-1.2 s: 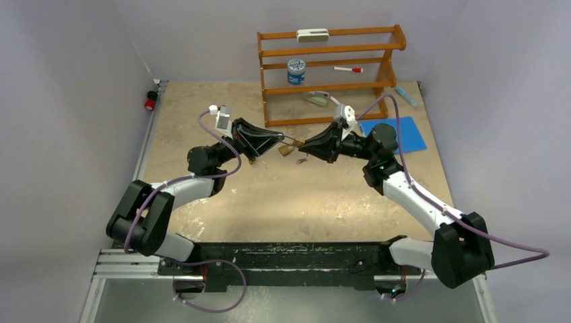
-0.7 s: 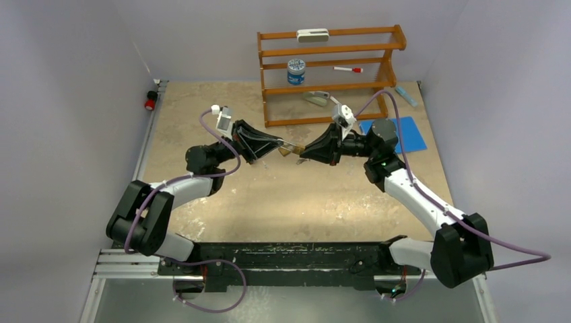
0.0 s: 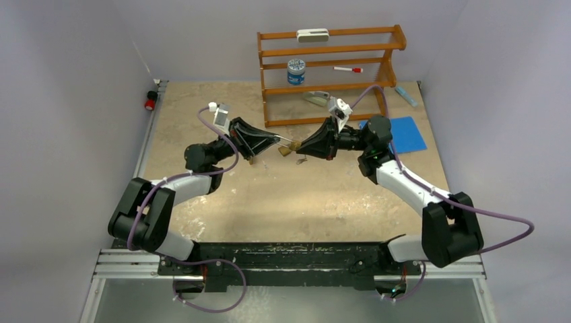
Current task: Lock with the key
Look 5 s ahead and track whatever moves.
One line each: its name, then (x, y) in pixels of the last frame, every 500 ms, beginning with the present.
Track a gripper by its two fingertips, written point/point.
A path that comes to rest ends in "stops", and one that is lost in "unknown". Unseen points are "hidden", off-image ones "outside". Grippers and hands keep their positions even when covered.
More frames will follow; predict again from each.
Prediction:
brass padlock: (290, 143) (288, 138) (287, 134) (286, 134) (286, 134) (285, 147) (261, 130) (243, 125) (228, 135) (223, 156) (231, 169)
small silver keys on a ring: (302, 153) (301, 148) (298, 147) (297, 147) (296, 147) (295, 161) (296, 168) (301, 167) (309, 160) (316, 154) (305, 160)
robot's left gripper: (279, 135)/(279, 136) (280, 131)/(280, 132) (283, 125)/(283, 126) (282, 127)/(283, 127) (283, 126)/(283, 126) (278, 133)/(278, 134) (264, 135)/(265, 136) (232, 112)/(232, 112) (219, 131)/(221, 131) (216, 148)/(217, 148) (225, 158)/(226, 157)
robot's right gripper: (296, 149)/(296, 148) (293, 144)/(293, 143) (289, 142)/(289, 141) (287, 142)/(287, 141) (289, 142)/(288, 141) (289, 155)/(289, 154) (290, 160)/(290, 160) (298, 172)/(298, 172) (308, 155)/(309, 155) (318, 153)/(319, 152) (304, 157)/(305, 157)

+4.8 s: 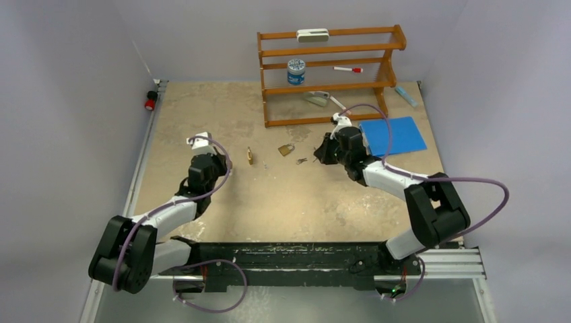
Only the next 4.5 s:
brass padlock: (228, 168) (235, 172) (241, 175) (243, 176) (247, 178) hidden (253, 179) stops
small silver keys on a ring: (316, 155) (285, 169) (267, 182) stops
robot's left gripper: (222, 156)/(223, 156) (229, 164)/(230, 163) (237, 166)/(238, 166) (237, 166)/(239, 166) (244, 169)/(246, 169) (248, 171)/(250, 171) (248, 173)/(252, 173) (240, 162)/(259, 162) (213, 139)/(234, 136) (200, 134)/(221, 128)
robot's right gripper: (315, 153)/(316, 153) (280, 165)/(281, 165) (266, 179)/(267, 179) (262, 179)/(268, 177) (261, 179)/(269, 176) (264, 181)/(272, 178) (269, 179)/(279, 176) (275, 169)/(295, 163) (302, 145)/(324, 144) (334, 141)/(357, 147)

